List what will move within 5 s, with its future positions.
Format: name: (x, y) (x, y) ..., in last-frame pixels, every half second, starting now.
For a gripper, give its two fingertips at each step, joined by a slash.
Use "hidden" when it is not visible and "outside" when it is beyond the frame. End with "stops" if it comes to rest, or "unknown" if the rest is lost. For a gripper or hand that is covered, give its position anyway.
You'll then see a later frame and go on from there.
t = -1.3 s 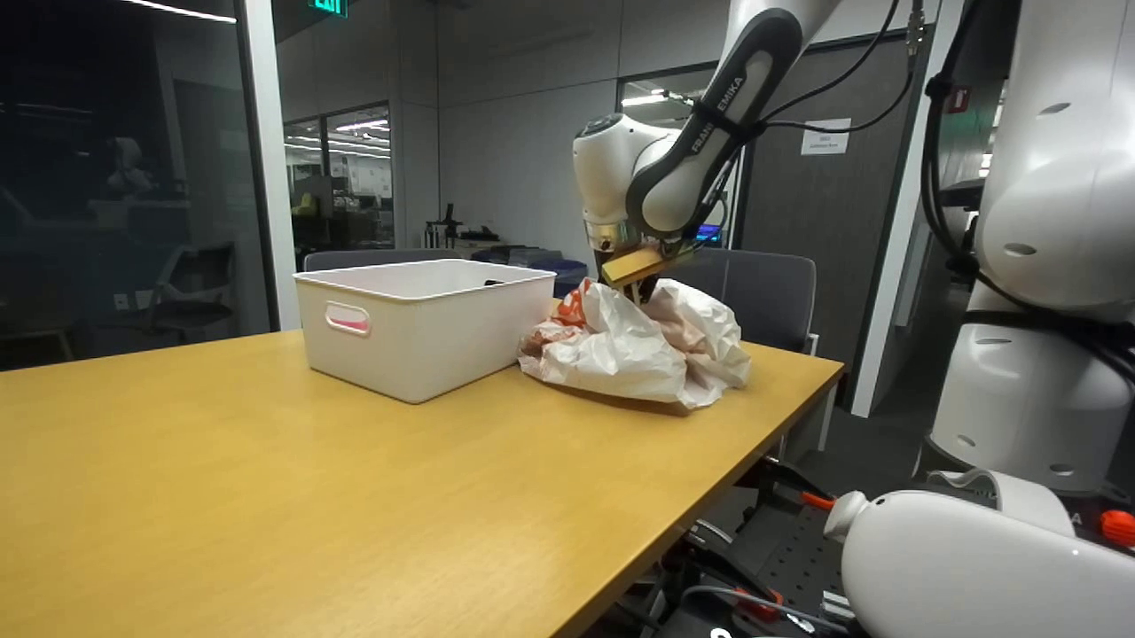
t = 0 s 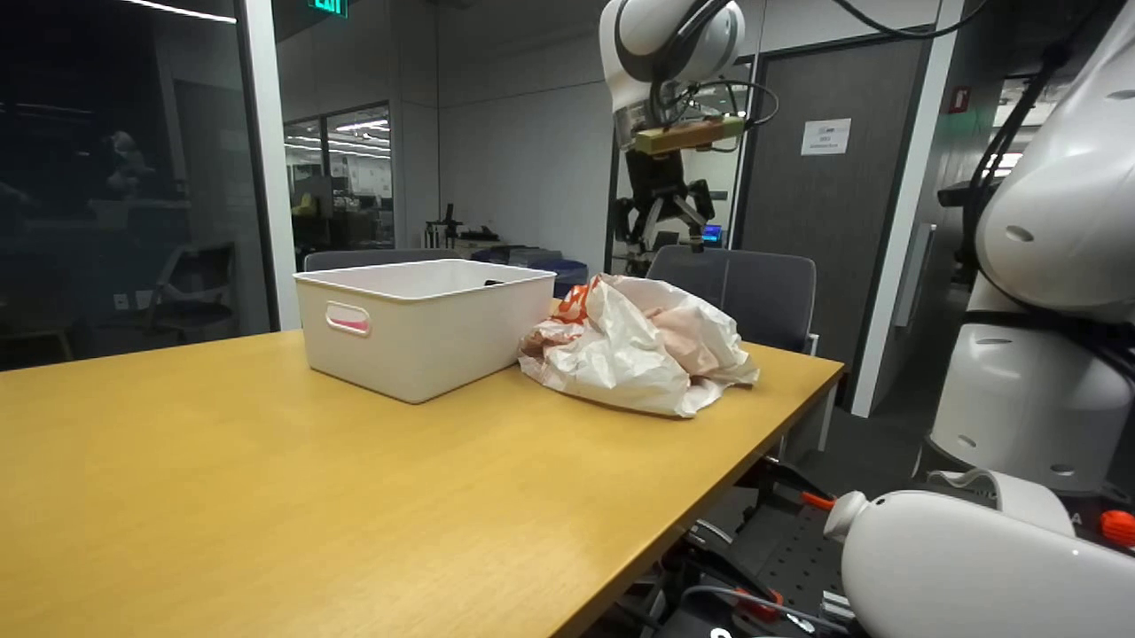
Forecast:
white and red plastic bag: (638, 347) (638, 347) (638, 347) (638, 347) (638, 347) (638, 349) (638, 350) (639, 351) (640, 351) (647, 333) (659, 298)
gripper: (696, 253)/(647, 268) (733, 212)/(679, 226) (734, 216)/(680, 230) (726, 219)/(673, 232) (694, 270)/(645, 278) (669, 309)/(625, 314) (648, 328)/(611, 330) (632, 339)/(618, 338) (633, 338)/(632, 338) (671, 280)/(670, 280) (699, 184)/(698, 184)

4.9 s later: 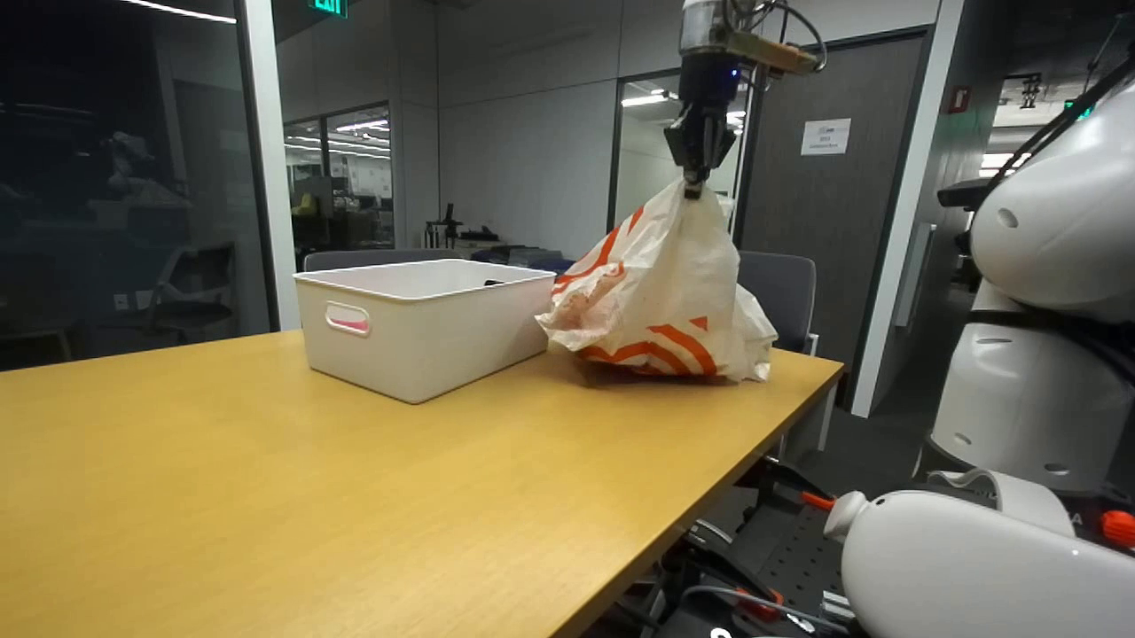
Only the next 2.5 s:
white and red plastic bag: (660, 298) (658, 299) (649, 326) (642, 345) stops
gripper: (695, 199)/(694, 199) (685, 202)/(684, 202) (673, 267)/(672, 267) (665, 301)/(663, 301) (678, 282)/(655, 281) (730, 230)/(688, 235)

